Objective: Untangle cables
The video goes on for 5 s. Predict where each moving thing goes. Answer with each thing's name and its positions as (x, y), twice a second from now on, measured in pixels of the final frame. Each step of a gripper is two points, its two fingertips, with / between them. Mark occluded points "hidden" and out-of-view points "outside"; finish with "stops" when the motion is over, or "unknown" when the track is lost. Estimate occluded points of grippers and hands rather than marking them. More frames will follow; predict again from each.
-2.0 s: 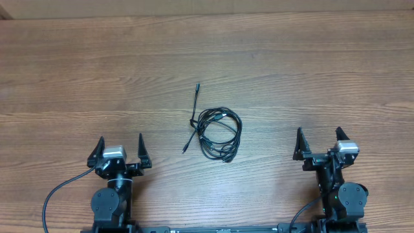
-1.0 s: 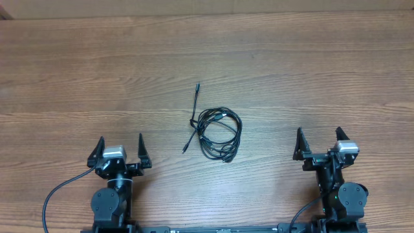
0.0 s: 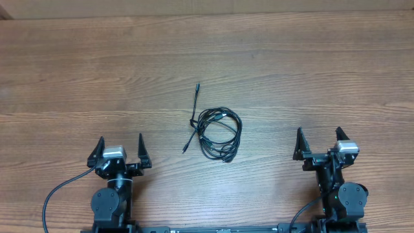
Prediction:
robot's left gripper: (105, 138)/(140, 135) (105, 138)/(140, 135) (108, 139)/(143, 137) (113, 133)/(147, 133) (114, 118)/(149, 121) (128, 107)/(161, 113) (157, 119)/(186, 125) (167, 119)/(195, 123) (180, 125)/(209, 130) (178, 130)/(208, 131) (181, 136)/(211, 137)

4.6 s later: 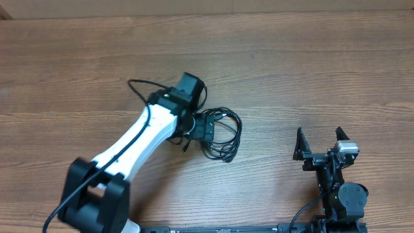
robot's left gripper: (180, 134)/(210, 135) (182, 135)/(212, 136) (187, 133)/(217, 132) (172, 127)/(200, 121) (157, 124)/(185, 114) (153, 124)/(180, 113) (150, 122)/(178, 111) (151, 118)/(178, 108) stops
robot's right gripper: (301, 131)/(336, 129) (301, 131)/(336, 129) (293, 136)/(326, 132) (295, 130)/(329, 126) (277, 128)/(305, 127) (255, 115)/(271, 113) (221, 147)/(243, 134) (212, 156)/(235, 139) (203, 161)/(222, 140) (201, 158)/(217, 139) (200, 152)/(210, 140)

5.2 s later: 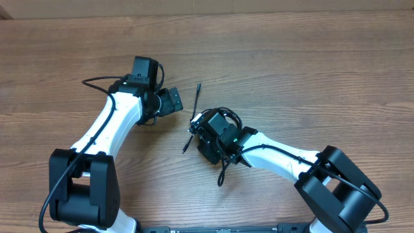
tangled black cable bundle: (217, 131) (216, 130) (216, 127) (217, 122) (217, 117) (216, 115) (212, 106) (209, 112) stops
robot's left gripper: (151, 115)/(178, 105) (151, 116)/(178, 106) (151, 117)/(178, 106) (151, 117)/(179, 106) (168, 114)/(192, 102) (185, 114)/(205, 100) (193, 106)/(210, 89) (204, 87)/(207, 84) (187, 98)/(202, 82) (165, 108)/(192, 100) (167, 110)/(197, 105)
robot's right gripper: (202, 150)/(209, 142) (207, 144)/(207, 144) (210, 138)/(210, 138) (211, 121)/(212, 121) (217, 100)/(217, 100) (214, 97)/(214, 97) (213, 88)/(213, 88) (219, 81)/(219, 81) (222, 90)/(226, 89) (223, 94)/(243, 90) (224, 96)/(244, 92)

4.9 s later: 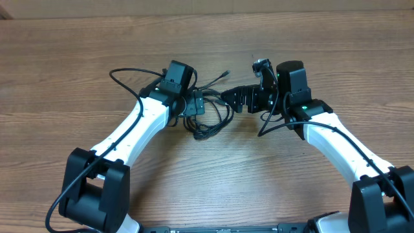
tangled black cable bundle: (208, 111) (208, 111) (208, 111) (204, 110) (202, 107) (202, 95) (201, 76) (202, 89) (202, 102) (211, 103) (214, 102)
robot's left gripper: (168, 109)/(197, 105) (167, 119)/(195, 115) (168, 118)/(196, 115) (179, 114)/(187, 114) (183, 113)/(184, 113) (182, 87)/(182, 87) (176, 73)/(177, 74) (195, 91)/(195, 91) (185, 92)/(185, 92) (195, 94)/(195, 95) (199, 89)/(199, 90)
robot's right gripper: (224, 96)/(244, 91) (224, 96)/(244, 92) (224, 96)/(244, 92) (224, 96)/(244, 92) (224, 96)/(244, 92) (224, 96)/(244, 91) (223, 90)/(243, 84) (224, 96)/(242, 79) (226, 95)/(240, 74) (225, 86)/(231, 74) (224, 88)/(224, 86)

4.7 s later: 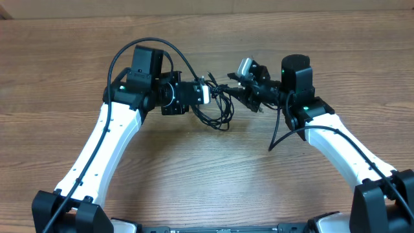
robot's left gripper: (196, 93)/(196, 94) (200, 87)/(200, 87) (203, 73)/(203, 73) (200, 68)/(200, 68) (198, 82)/(198, 82) (198, 82)/(198, 82) (200, 82)/(200, 82) (204, 76)/(204, 77) stops
robot's right gripper: (223, 88)/(227, 78) (225, 88)/(225, 87) (225, 88)/(225, 87) (218, 102)/(224, 84) (221, 91)/(233, 66) (226, 87)/(232, 71) (225, 87)/(228, 76) (225, 96)/(226, 88) (224, 92)/(226, 83) (224, 89)/(225, 83) (225, 89)/(225, 88)

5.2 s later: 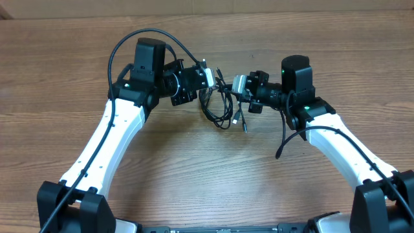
robot's left gripper: (204, 80)/(204, 80) (202, 82)/(202, 82) (199, 88)/(199, 89) (201, 93)/(201, 93) (198, 99)/(198, 100) (193, 102)/(193, 102) (187, 100)/(187, 101) (191, 84)/(191, 84) (207, 82)/(208, 82) (205, 81)/(205, 81) (204, 80)/(204, 80)
robot's right gripper: (225, 88)/(225, 88) (225, 87)/(225, 87) (222, 83)/(222, 83) (221, 80)/(221, 80) (220, 77)/(220, 77) (220, 72)/(221, 71) (227, 76)/(228, 70) (228, 87)/(229, 76) (228, 90)/(230, 77) (230, 87)/(232, 77) (233, 84)/(235, 74)

